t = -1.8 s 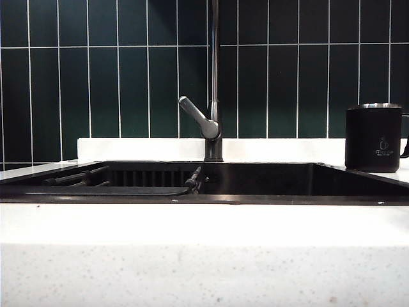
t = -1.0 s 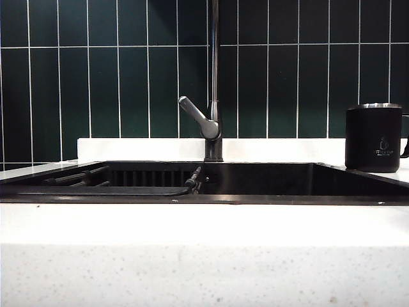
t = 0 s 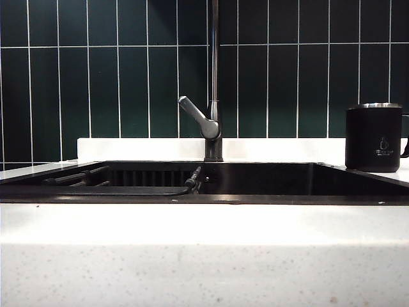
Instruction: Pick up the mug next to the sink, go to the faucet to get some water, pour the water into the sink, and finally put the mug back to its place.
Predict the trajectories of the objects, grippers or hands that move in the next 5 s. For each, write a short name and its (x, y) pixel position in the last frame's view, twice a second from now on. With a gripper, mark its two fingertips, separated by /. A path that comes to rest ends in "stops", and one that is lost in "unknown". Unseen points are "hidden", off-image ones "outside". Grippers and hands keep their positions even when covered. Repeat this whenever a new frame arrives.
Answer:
robot's left gripper: outside outside (20, 7)/(21, 6) (51, 19)/(60, 17) (90, 41)/(98, 39) (90, 61)/(98, 59) (91, 52)/(100, 51) (103, 70)/(117, 68) (106, 80)/(120, 78) (107, 80)/(120, 79) (107, 87)/(121, 86)
robot's right gripper: outside outside outside outside outside outside outside outside outside outside (403, 122)/outside

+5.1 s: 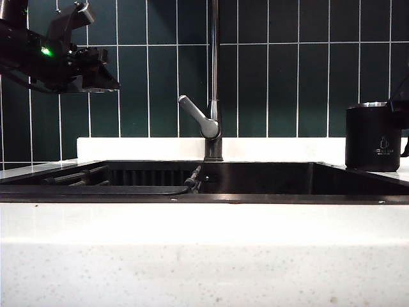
black mug with steel rim: (374, 137) (374, 136) (372, 135) (361, 105) (305, 67) (264, 52) (242, 58) (227, 47) (225, 49) stops
robot's left gripper: (107, 87)/(121, 86) (107, 89)/(121, 87) (107, 89)/(121, 87) (114, 81)/(127, 78) (130, 68)/(141, 65) (148, 93)/(157, 90) (167, 94)/(175, 91) (183, 103)/(190, 100) (185, 99)/(193, 96) (188, 98)/(194, 93) (189, 99)/(195, 93)
robot's right gripper: (403, 125)/outside (408, 125)/outside (408, 121)/outside (394, 87)/(398, 87) (327, 54)/(331, 55) (284, 36)/(287, 37) (267, 47)/(270, 48) (250, 37)/(253, 38) stops

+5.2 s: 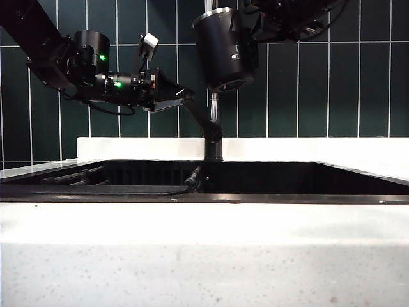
black mug with steel rim: (226, 51) (224, 57) (223, 60) (221, 59) (220, 56) (222, 55) (247, 68) (288, 91) (311, 100) (309, 92) (300, 78)
robot's left gripper: (192, 98)/(197, 93) (188, 102)/(196, 99) (187, 105)/(196, 101) (187, 105)/(196, 102) (184, 107)/(195, 105) (179, 104)/(193, 104) (159, 89)/(174, 87) (148, 40)/(163, 37) (145, 51)/(161, 45) (145, 53)/(161, 47) (144, 55)/(161, 48)
robot's right gripper: (249, 38)/(252, 39) (247, 43)/(250, 45) (246, 45)/(249, 46) (244, 47)/(245, 48) (244, 44)/(245, 44) (244, 43)/(245, 43) (268, 54)/(269, 54) (288, 72)/(288, 72) (290, 66)/(290, 65) (281, 59)/(281, 57) (273, 39)/(272, 37)

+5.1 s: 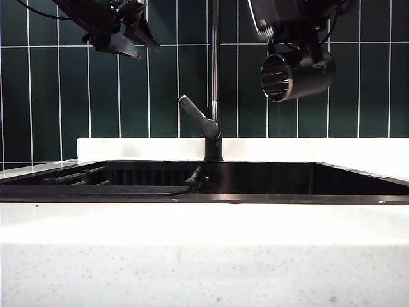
black mug with steel rim: (298, 75) (348, 83) (364, 104) (362, 126) (365, 131) (370, 134) (372, 137) stops
robot's left gripper: (144, 55)/(161, 48) (143, 57)/(160, 50) (139, 61)/(156, 55) (142, 60)/(160, 54) (148, 60)/(165, 55) (147, 61)/(165, 56) (146, 65)/(164, 60) (131, 31)/(149, 26) (99, 7)/(112, 3) outside outside
robot's right gripper: (276, 40)/(276, 38) (365, 47)/(366, 46) (400, 89)/(401, 89) (398, 113)/(399, 113) (396, 114)/(397, 114) (400, 104)/outside (406, 123)/outside outside outside outside outside

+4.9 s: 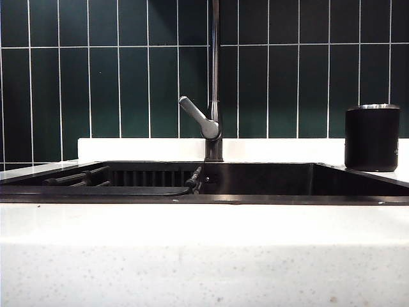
robot's left gripper: outside outside outside (11, 73)/(13, 73) outside outside outside outside outside outside outside

